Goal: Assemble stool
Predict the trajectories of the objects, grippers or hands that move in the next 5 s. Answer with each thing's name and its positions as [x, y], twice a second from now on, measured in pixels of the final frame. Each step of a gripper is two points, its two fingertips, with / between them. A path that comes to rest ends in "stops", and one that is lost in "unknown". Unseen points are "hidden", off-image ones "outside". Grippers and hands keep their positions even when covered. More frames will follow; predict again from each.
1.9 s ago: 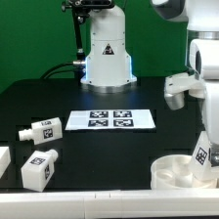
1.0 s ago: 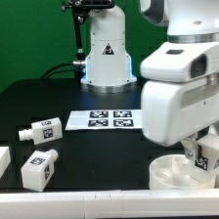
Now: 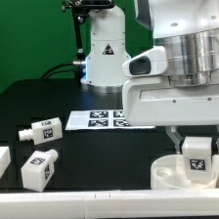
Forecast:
white stool leg: [198, 160] [194, 159] [196, 160] [197, 160] [197, 160] [197, 160] [197, 160] [197, 160] [197, 159] [198, 156] [199, 153]
gripper: [188, 153]/[212, 153] [192, 150]/[211, 154] [197, 149]/[213, 157] [188, 137]/outside [182, 128]/outside [180, 131]/[217, 119] [199, 146]/[210, 129] [210, 161]/[201, 141] [205, 157]/[203, 147] [193, 156]/[206, 148] [192, 152]/[214, 148]

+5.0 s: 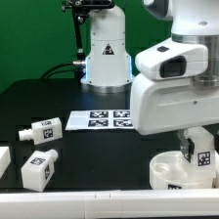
white stool leg: [199, 153] [203, 157] [207, 160] [207, 160] [206, 160] [206, 160] [206, 160] [206, 160] [206, 160] [205, 159] [204, 157]
gripper: [192, 152]/[214, 148] [192, 151]/[216, 153] [198, 148]/[214, 155] [200, 146]/[216, 158] [193, 137]/outside [191, 141]/outside [195, 142]/outside [213, 143]/[217, 128] outside/[207, 143] [212, 158]/[204, 149] [202, 157]/[209, 148]

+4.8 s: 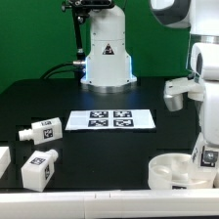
white stool leg: [205, 157] [202, 156] [191, 157] [174, 159] [165, 160] [162, 160] stops
white stool leg: [39, 170] [39, 170] [39, 170] [39, 170] [39, 170] [39, 170] [39, 170] [39, 170] [39, 170] [39, 170] [43, 167]
gripper: [209, 158]/[207, 149] [200, 158]/[213, 150] [177, 157]/[200, 155] [169, 155]/[192, 158] [159, 154]/[173, 162] [154, 150]/[171, 163] [124, 128]/[148, 140] [101, 127]/[130, 136] [67, 132]/[106, 135] [20, 142]/[63, 139] [15, 168]/[55, 165]

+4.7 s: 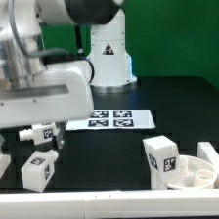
white stool leg: [39, 170] [45, 165] [51, 160] [74, 135] [84, 139] [91, 141] [92, 140] [92, 140] [92, 140] [92, 140] [91, 129]
gripper: [10, 151]/[52, 147] [11, 175]/[51, 173] [19, 175]/[42, 174] [58, 142]/[77, 142] [72, 137]/[90, 136] [79, 144]/[96, 144] [73, 138]/[106, 136] [69, 142]/[103, 140] [70, 142]/[103, 142] [73, 141]/[104, 144] [79, 143]/[97, 145]

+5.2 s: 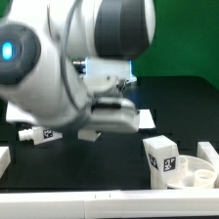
white stool leg: [90, 125] [107, 115] [131, 108] [166, 107] [193, 111] [198, 116] [206, 118] [208, 125] [210, 133] [211, 140] [210, 145]
gripper: [80, 133]/[96, 134] [81, 123]/[99, 123] [131, 99]/[151, 99] [169, 98]/[192, 98] [179, 104]/[201, 104] [189, 107]/[211, 107] [199, 107]/outside [203, 107]/outside [209, 125]/outside [210, 126]/outside [206, 130]/outside

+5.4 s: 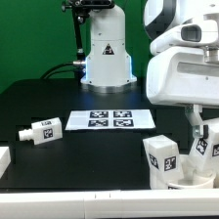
white stool leg: [163, 159] [169, 161] [168, 163] [168, 163] [168, 163] [168, 163] [168, 163] [168, 163] [168, 163] [167, 162] [162, 158]
white stool leg: [209, 149] [210, 153] [209, 153] [209, 152] [209, 152] [209, 152] [209, 152] [209, 152] [209, 152] [209, 152] [210, 154]
gripper: [206, 137]/outside [209, 143]/outside [203, 141]/outside [200, 119]/outside [199, 122]/outside [200, 124]/outside [217, 124]/outside outside outside/[207, 127] [212, 146]/[200, 135] [203, 143]/[203, 137]

